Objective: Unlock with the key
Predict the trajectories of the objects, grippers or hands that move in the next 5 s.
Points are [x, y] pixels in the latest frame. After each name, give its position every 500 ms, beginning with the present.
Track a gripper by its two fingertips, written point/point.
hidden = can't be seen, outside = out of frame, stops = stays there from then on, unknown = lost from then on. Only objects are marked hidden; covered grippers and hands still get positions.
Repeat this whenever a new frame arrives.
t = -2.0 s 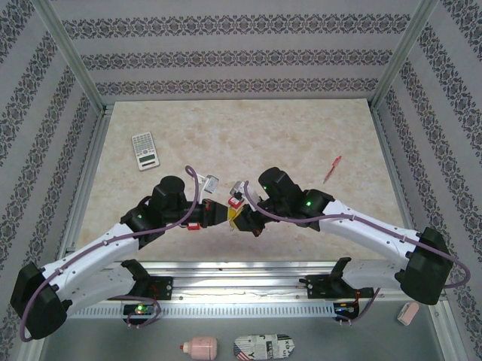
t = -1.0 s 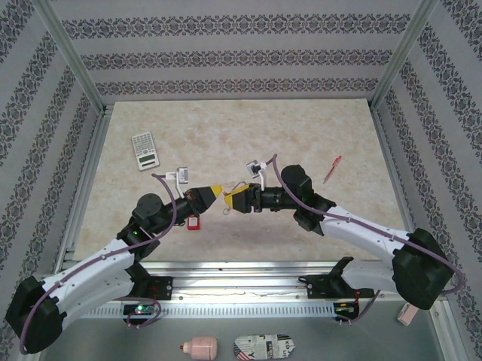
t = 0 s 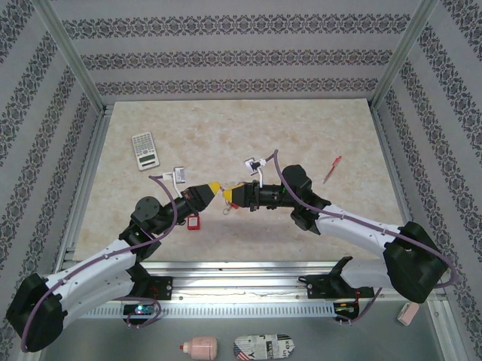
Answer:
red padlock: [194, 218] [194, 218] [194, 218] [194, 219] [197, 215] [203, 155] [205, 120] [208, 133] [209, 139] [210, 144] [211, 147]
small metal key with ring: [222, 190] [230, 196] [250, 211] [249, 213] [246, 211] [233, 159] [229, 143] [227, 148] [225, 150] [223, 152] [222, 153]
robot's left gripper: [218, 185]/[218, 185] [199, 189]/[215, 184] [183, 216]/[205, 216] [187, 221]/[205, 221] [193, 224]/[202, 223] [209, 142]/[212, 135] [209, 123]/[205, 116] [213, 137]/[210, 129] [215, 145]/[213, 137] [216, 150]/[214, 141] [216, 151]/[214, 143]
robot's right gripper: [223, 195]/[224, 194] [231, 201]/[231, 200] [251, 215]/[252, 214] [252, 218]/[252, 218] [247, 218]/[248, 217] [228, 151]/[228, 150] [232, 147]/[233, 147] [230, 152]/[230, 152] [226, 157]/[227, 157] stops

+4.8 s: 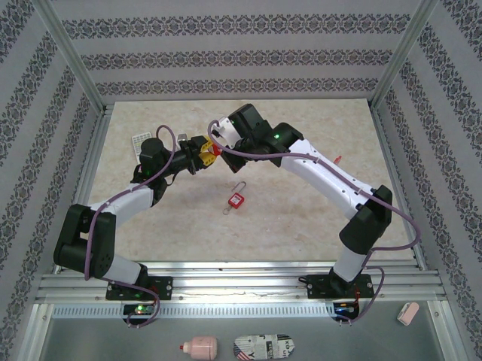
robot's right gripper: [226, 156]/[226, 156] [225, 157]/[226, 156] [224, 157]/[225, 157] [224, 157]/[224, 157] [223, 158]/[224, 158] [224, 159]/[224, 159] [223, 162]/[224, 162] [224, 167]/[225, 167] [222, 166]/[222, 166] [219, 165]/[220, 165] [218, 164]/[218, 163]

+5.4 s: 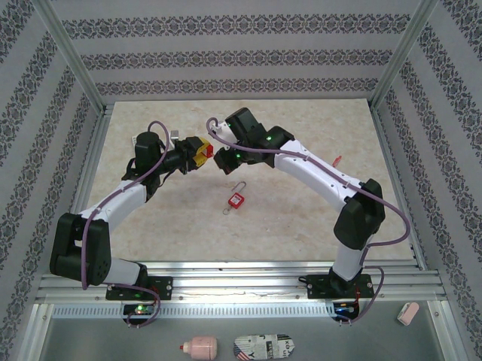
red padlock: [204, 148] [203, 149] [203, 150] [206, 150] [212, 149] [217, 149] [220, 151] [222, 149] [223, 150] [224, 153] [225, 159]
small metal key with ring: [214, 156] [213, 156] [212, 157] [215, 157] [220, 157] [224, 157] hidden [231, 156] hidden hidden hidden
robot's left gripper: [208, 152]/[208, 145] [208, 153]/[208, 145] [206, 156]/[207, 148] [210, 154]/[211, 146] [214, 154]/[215, 146] [221, 153]/[224, 146] [224, 155]/[228, 147] [226, 153]/[229, 146] [229, 155]/[231, 148] [230, 156]/[233, 149] [229, 169]/[233, 162]
robot's right gripper: [217, 162]/[218, 161] [217, 162]/[217, 161] [215, 164]/[215, 164] [217, 162]/[218, 162] [220, 161]/[220, 161] [227, 161]/[228, 161] [230, 162]/[231, 162] [231, 159]/[232, 159] [231, 156]/[231, 156] [227, 157]/[238, 154] [234, 159]/[244, 156]

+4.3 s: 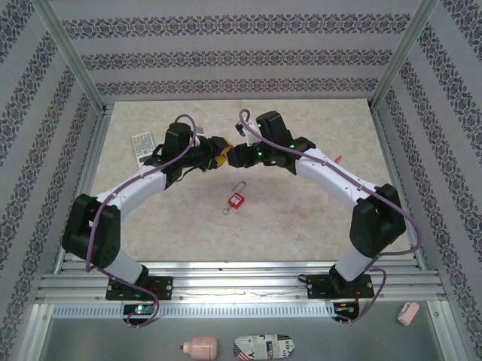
red padlock: [224, 151] [224, 156] [225, 162] [225, 161] [225, 153] [217, 146] [221, 151] [225, 155] stops
small metal key with ring: hidden hidden [233, 171] [233, 171] [234, 166] [229, 157] [231, 164] [233, 172] [231, 174] stops
robot's left gripper: [229, 155]/[232, 148] [229, 167]/[233, 161] [229, 168]/[233, 162] [229, 168]/[233, 161] [228, 161]/[232, 155] [222, 151]/[224, 147] [225, 154]/[226, 152] [228, 163]/[231, 161] [224, 163]/[229, 160] stops
robot's right gripper: [227, 157]/[234, 155] [237, 148]/[248, 144] [231, 173]/[239, 169] [231, 172]/[235, 170] [233, 163]/[234, 163] [228, 152]/[228, 152] [230, 143]/[230, 143] [237, 144]/[241, 146] [231, 173]/[237, 171] [231, 178]/[237, 176] [230, 176]/[231, 176]

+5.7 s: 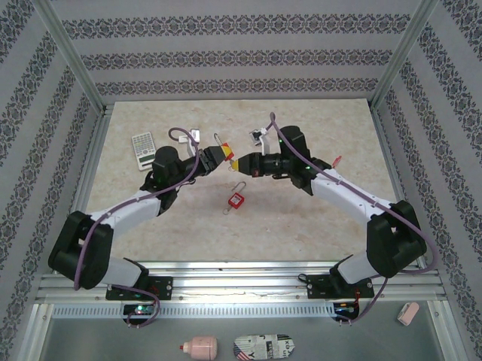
red padlock: [224, 148] [227, 142] [220, 138] [215, 142] [213, 148] [214, 150] [216, 156] [218, 161] [223, 160] [222, 160] [214, 165]
small metal key with ring: [233, 165] [236, 160] [227, 156] [221, 159] [219, 165] [221, 167] [222, 171] [224, 175] hidden hidden [218, 182]
robot's left gripper: [228, 154]/[230, 152] [230, 147]/[231, 145] [224, 145]/[226, 144] [211, 151]/[216, 147] [214, 155]/[219, 151] [214, 156]/[220, 152] [218, 161]/[224, 156] [222, 169]/[228, 162] [228, 168]/[233, 161] [224, 168]/[229, 162] [210, 169]/[217, 165]
robot's right gripper: [233, 165]/[234, 165] [236, 145]/[236, 145] [240, 136]/[243, 137] [224, 168]/[232, 164] [218, 168]/[225, 164] [218, 164]/[220, 163] [221, 168]/[222, 168] [224, 175]/[225, 175] [198, 202]/[199, 202] [221, 192]/[231, 177] [241, 166]/[254, 160]

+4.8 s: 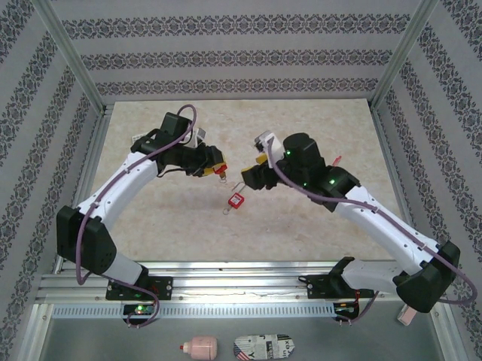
red padlock: [217, 162] [209, 170] [214, 163] [218, 158] [218, 158] [218, 155] [216, 146] [211, 125] [211, 118] [210, 132] [210, 149]
small metal key with ring: [223, 177] [211, 189] [218, 180] [222, 175] [223, 173] [224, 171] [223, 163] [222, 143] [223, 136] hidden hidden
robot's left gripper: [217, 168]/[224, 163] [206, 177]/[214, 175] [217, 167]/[223, 162] [218, 165]/[223, 160] [218, 164]/[223, 160] [219, 163]/[223, 160] [219, 152]/[221, 149] [218, 131]/[218, 129] [215, 118]/[215, 118] [209, 131]/[211, 135] [202, 163]/[211, 167]
robot's right gripper: [242, 173]/[255, 162] [230, 161]/[243, 158] [224, 171]/[232, 168] [219, 175]/[224, 173] [220, 172]/[223, 172] [222, 171]/[222, 171] [222, 160]/[222, 160] [221, 140]/[221, 140] [223, 124]/[219, 127] [251, 121]/[249, 134] [234, 139]/[242, 138]

